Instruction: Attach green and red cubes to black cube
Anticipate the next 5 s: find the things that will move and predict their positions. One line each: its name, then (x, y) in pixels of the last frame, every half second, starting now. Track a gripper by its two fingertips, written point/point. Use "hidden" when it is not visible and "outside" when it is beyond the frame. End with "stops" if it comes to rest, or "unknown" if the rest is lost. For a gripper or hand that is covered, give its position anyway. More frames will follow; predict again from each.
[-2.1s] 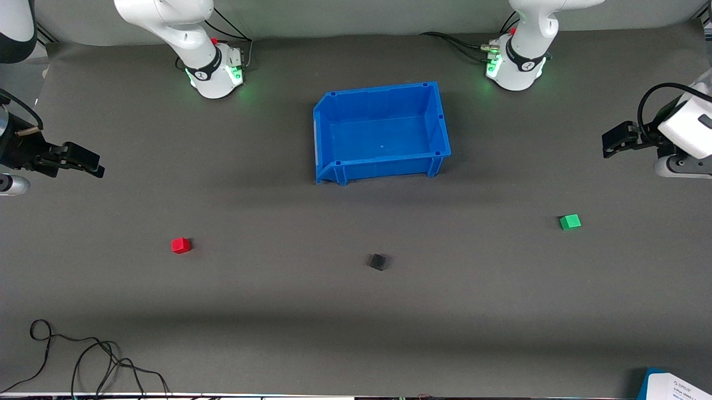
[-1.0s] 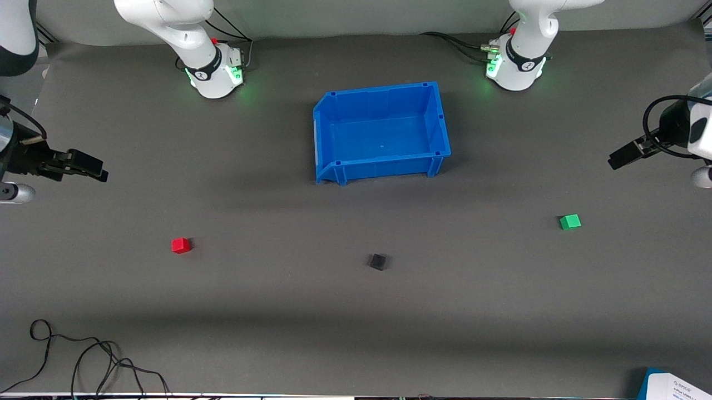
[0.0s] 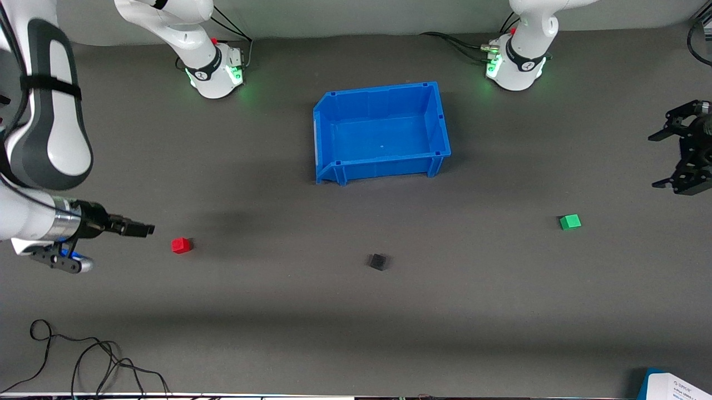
red cube: (180, 246) (180, 246) (180, 246) (180, 246) (180, 246) (180, 246) (180, 246) hidden (181, 255) (219, 267) (255, 268)
robot's left gripper: (655, 184)/(652, 142) (691, 190)/(678, 149) (644, 213)/(633, 178) (617, 225)/(609, 193) (600, 235)/(591, 206) (578, 239)/(570, 212) (579, 238)/(572, 210) (580, 235)/(573, 210) (577, 233)/(571, 212) (575, 229)/(572, 218) (564, 237)/(561, 226)
robot's right gripper: (122, 219)/(152, 229) (137, 239)/(166, 240) (155, 244)/(180, 242) (158, 253)/(183, 249) (161, 253)/(188, 248) (168, 252)/(189, 248) (177, 252)/(188, 250) (171, 257)/(182, 256) (176, 257)/(186, 263) (215, 266)/(223, 275) (253, 266)/(259, 277)

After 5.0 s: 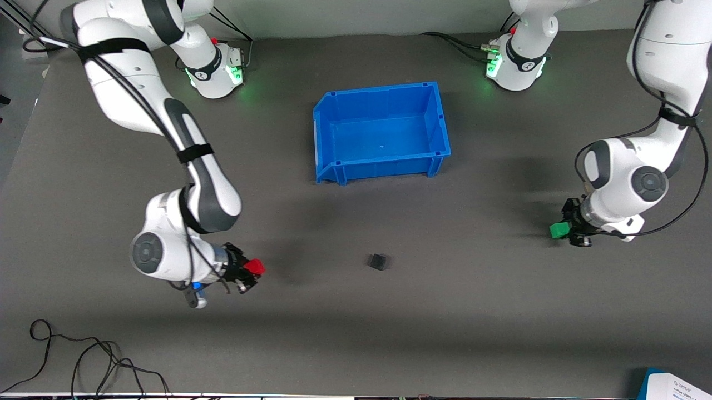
red cube: (255, 268) (291, 278) (325, 275) (339, 271) (350, 268) (357, 267) (362, 266) (363, 266) (367, 268) (367, 268) (374, 271)
green cube: (560, 230) (523, 238) (482, 246) (450, 257) (425, 263) (409, 263) (399, 264) stops
robot's left gripper: (564, 237)/(561, 226) (528, 245)/(526, 233) (482, 252)/(482, 240) (450, 270)/(450, 258) (427, 272)/(428, 261) (408, 271)/(410, 260) (402, 272)/(404, 261) (402, 274)/(404, 263) (399, 274)/(402, 263) (398, 273)/(401, 263) (404, 277)/(407, 266)
robot's right gripper: (253, 266)/(259, 277) (291, 275)/(294, 287) (332, 272)/(333, 285) (338, 265)/(339, 278) (349, 267)/(348, 280) (361, 262)/(360, 275) (362, 262)/(361, 274) (363, 262)/(362, 274) (367, 264)/(366, 276) (367, 264)/(366, 276) (368, 257)/(365, 281)

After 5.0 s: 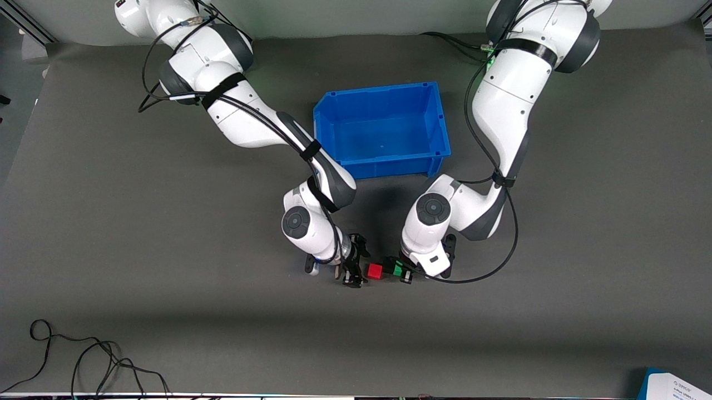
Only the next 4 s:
robot's left gripper: (404, 277)/(407, 266) (405, 277)/(407, 266) (410, 280)/(414, 263) (463, 300)/(464, 269) (536, 306)/(538, 270) (624, 264)/(639, 226) (679, 200)/outside (678, 159)/outside (655, 157)/(707, 147)
robot's right gripper: (368, 257)/(365, 281) (363, 262)/(363, 291) (304, 277)/(311, 307) (228, 267)/(247, 292) (178, 239)/(204, 255) (121, 225)/(154, 229) (64, 205)/(106, 208) (55, 202)/(99, 204) (55, 199)/(100, 201)

